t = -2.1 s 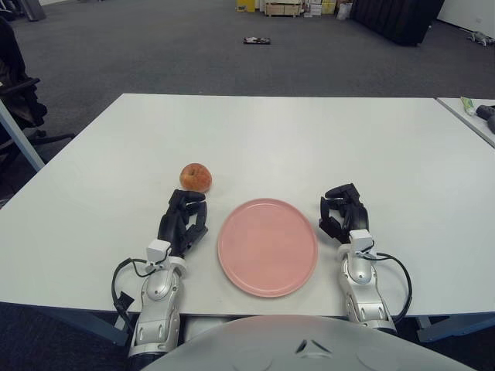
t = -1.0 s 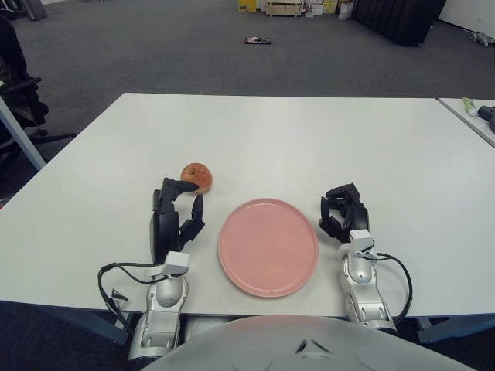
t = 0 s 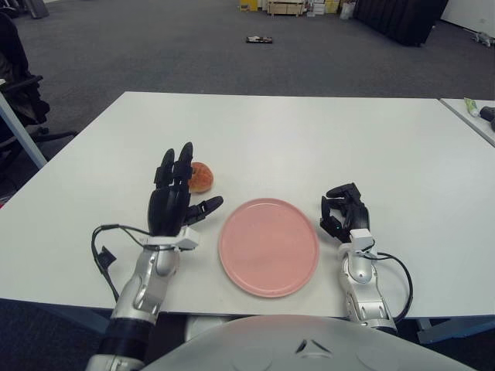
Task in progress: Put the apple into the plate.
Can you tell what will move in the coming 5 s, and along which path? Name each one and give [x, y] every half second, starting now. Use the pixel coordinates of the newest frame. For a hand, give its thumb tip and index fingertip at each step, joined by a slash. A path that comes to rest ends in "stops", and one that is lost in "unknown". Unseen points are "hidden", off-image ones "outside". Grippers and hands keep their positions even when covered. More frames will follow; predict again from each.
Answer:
red apple: [196, 179] [196, 179] [196, 178] [197, 177] [197, 176] [197, 174] [198, 173] [201, 172] [204, 172] stops
left robot hand: [222, 199]/[189, 143] [221, 191]/[193, 136] [221, 192]/[194, 140] [216, 185]/[188, 136] [213, 185]/[185, 139] [213, 185]/[188, 140] [213, 187]/[196, 141] [215, 187]/[207, 141] [218, 189]/[216, 144] [219, 191]/[222, 151] [220, 192]/[227, 158]

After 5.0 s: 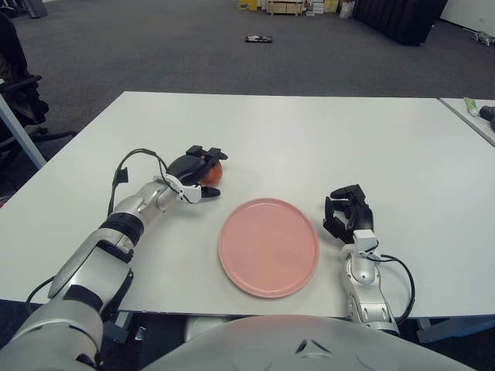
red apple: [207, 172] [205, 173] [202, 173] [200, 174] [195, 175] [189, 177] [189, 175] [199, 168] [225, 182] [248, 198] [260, 216]
left robot hand: [220, 192]/[227, 158] [215, 189]/[225, 162] [213, 186]/[222, 163] [211, 186]/[219, 162] [207, 187]/[214, 164] [202, 189]/[207, 165] [202, 185]/[206, 162] [211, 179]/[215, 154] [235, 199]/[244, 172] [256, 218]/[269, 192] [263, 239]/[282, 219]

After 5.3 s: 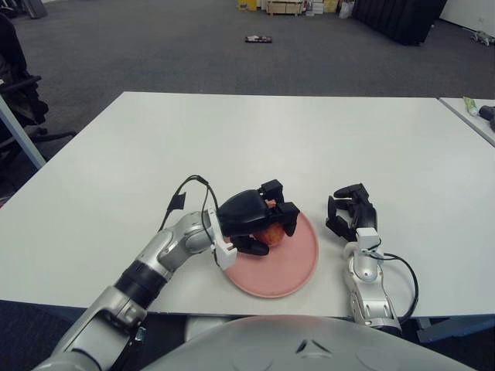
left robot hand: [268, 251]/[290, 235] [268, 254]/[290, 240] [269, 257]/[293, 242] [272, 260]/[310, 232] [272, 261]/[317, 222] [267, 240]/[304, 192] [249, 207]/[272, 153] [230, 195]/[234, 143] [208, 192]/[212, 159] [191, 190]/[197, 177] [194, 186]/[198, 175]

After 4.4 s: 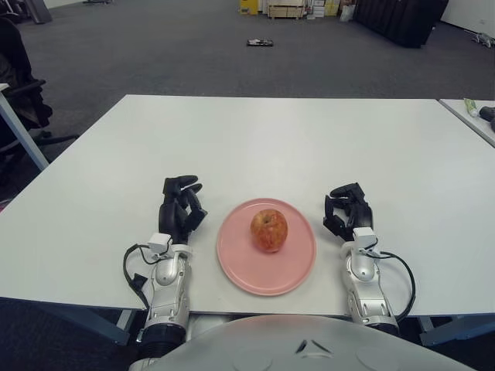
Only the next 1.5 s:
left robot hand: [190, 191]/[197, 178] [193, 187]/[198, 175] [196, 183]/[198, 173] [200, 179]/[199, 171]

